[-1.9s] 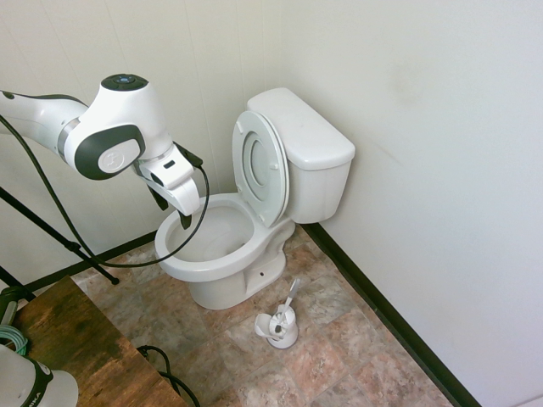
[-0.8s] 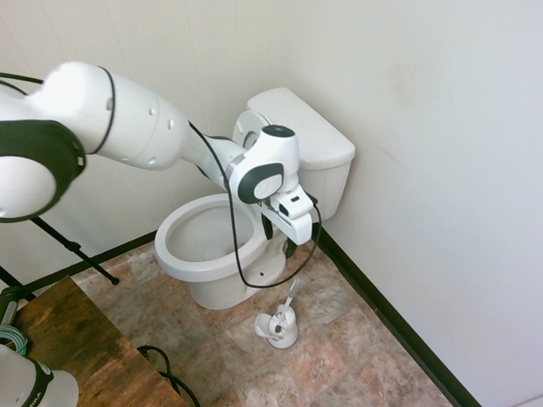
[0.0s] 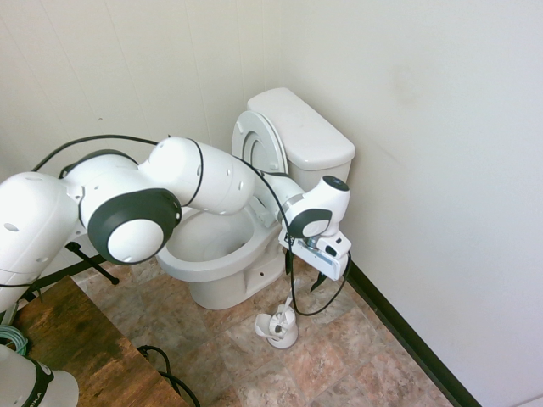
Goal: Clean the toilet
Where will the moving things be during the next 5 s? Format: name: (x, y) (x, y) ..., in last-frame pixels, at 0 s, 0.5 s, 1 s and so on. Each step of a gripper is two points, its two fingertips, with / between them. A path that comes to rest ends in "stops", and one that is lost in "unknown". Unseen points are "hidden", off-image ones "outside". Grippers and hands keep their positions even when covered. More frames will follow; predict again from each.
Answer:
robot gripper: (288, 275)/(311, 292) (285, 280)/(309, 294) (282, 282)/(307, 296) (282, 283)/(304, 297) (286, 285)/(301, 293) (290, 287)/(297, 290) (294, 289)/(300, 292) (292, 293)/(298, 296) (285, 298)/(291, 301) (278, 303)/(284, 305) (271, 293)/(278, 296)

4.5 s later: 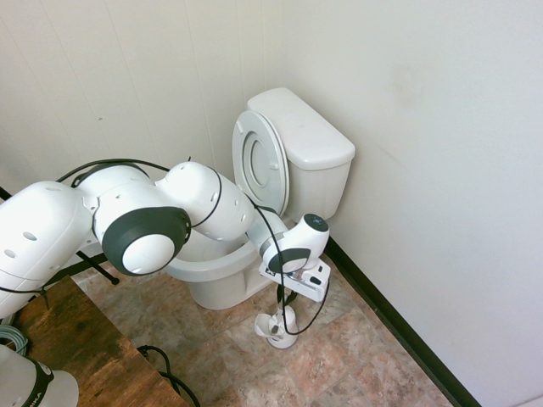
white toilet brush: (279, 315) (277, 304) (274, 293) (266, 279) (232, 248) (199, 217) (186, 200) (192, 191) (202, 198) (209, 206) (210, 204)
robot gripper: (278, 304)/(284, 306) (272, 293)/(278, 296) (265, 283)/(272, 287) (252, 267)/(260, 271) (213, 229)/(221, 232) (175, 190)/(182, 193) (162, 173)/(170, 176) (170, 165)/(177, 168) (182, 172)/(188, 174) (191, 180)/(197, 181) (193, 178)/(199, 180)

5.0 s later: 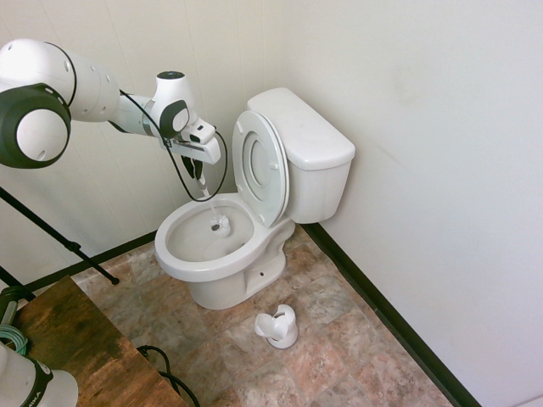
white toilet brush: (210, 204) (206, 213) (203, 223) (205, 231) (224, 227) (220, 217) (208, 211) (207, 200) (223, 204) (241, 232) (255, 265)
robot gripper: (193, 178)/(199, 180) (189, 188)/(195, 190) (186, 198)/(192, 200) (189, 207)/(194, 210) (207, 205)/(213, 208) (202, 194)/(208, 196) (188, 187)/(194, 189) (184, 176)/(190, 178) (196, 178)/(201, 182) (214, 205)/(219, 210) (234, 235)/(239, 240)

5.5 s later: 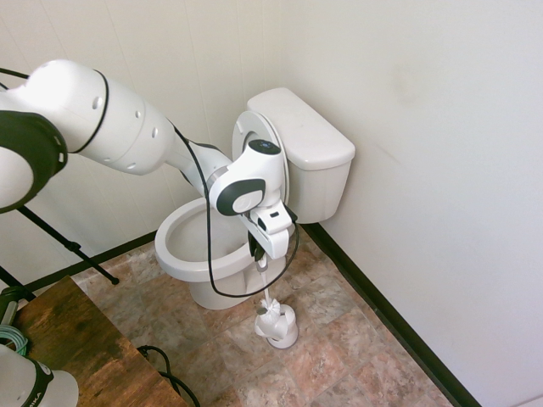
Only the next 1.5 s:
white toilet brush: (266, 289) (266, 295) (273, 298) (280, 301)
robot gripper: (253, 257)/(257, 262) (258, 263)/(262, 268) (268, 267)/(272, 272) (278, 271)/(282, 276)

